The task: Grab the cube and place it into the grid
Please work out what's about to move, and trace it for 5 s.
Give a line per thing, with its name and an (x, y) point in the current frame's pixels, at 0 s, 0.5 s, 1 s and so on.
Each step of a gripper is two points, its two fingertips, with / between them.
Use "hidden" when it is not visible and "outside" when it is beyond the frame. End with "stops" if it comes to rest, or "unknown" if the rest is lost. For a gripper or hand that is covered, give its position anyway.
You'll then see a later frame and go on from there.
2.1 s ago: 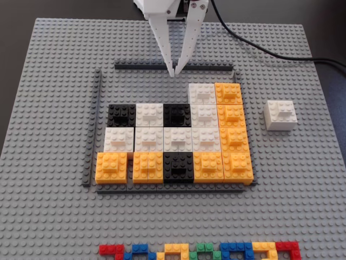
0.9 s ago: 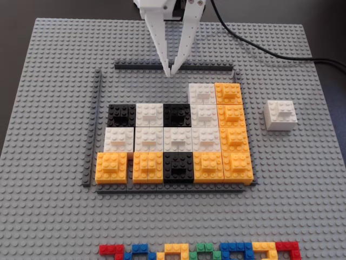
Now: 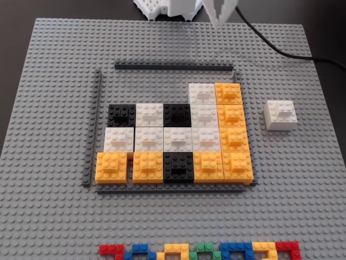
white brick cube: (281, 115) (281, 115) (281, 115) (281, 115) (281, 115) (281, 115) (281, 115) (280, 115) (278, 113) (289, 82) (213, 68)
white robot gripper: (217, 28)/(221, 25) (238, 54)/(259, 54) (262, 77)/(301, 76) (275, 93)/(314, 92) (275, 104)/(314, 102) (273, 109)/(307, 107) (272, 111)/(299, 110) (271, 110)/(293, 108) (269, 107)/(289, 106) (280, 73)/(301, 71) (202, 58)/(227, 57)

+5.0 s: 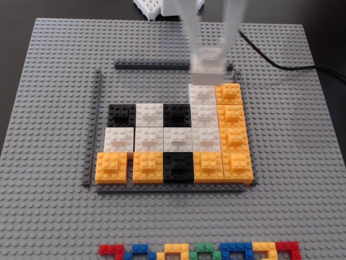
white brick cube: (208, 67) (167, 71) (164, 81) (168, 87) (172, 91) (176, 94) stops
white robot gripper: (197, 57)/(222, 56) (158, 62)/(178, 63) (155, 73)/(174, 74) (160, 79)/(178, 80) (163, 85)/(182, 85) (167, 90)/(185, 90) (165, 91)/(191, 93) (165, 91)/(195, 92) (164, 88)/(193, 90) (163, 71)/(186, 73) (163, 53)/(177, 52)

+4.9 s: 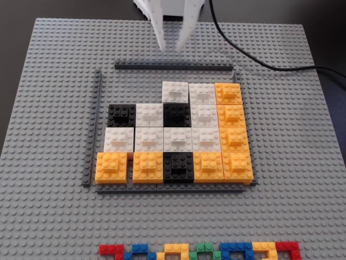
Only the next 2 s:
white robot gripper: (163, 51)/(178, 50) (164, 60)/(175, 59) (166, 69)/(172, 67) (165, 75)/(170, 73) (165, 76)/(169, 74)

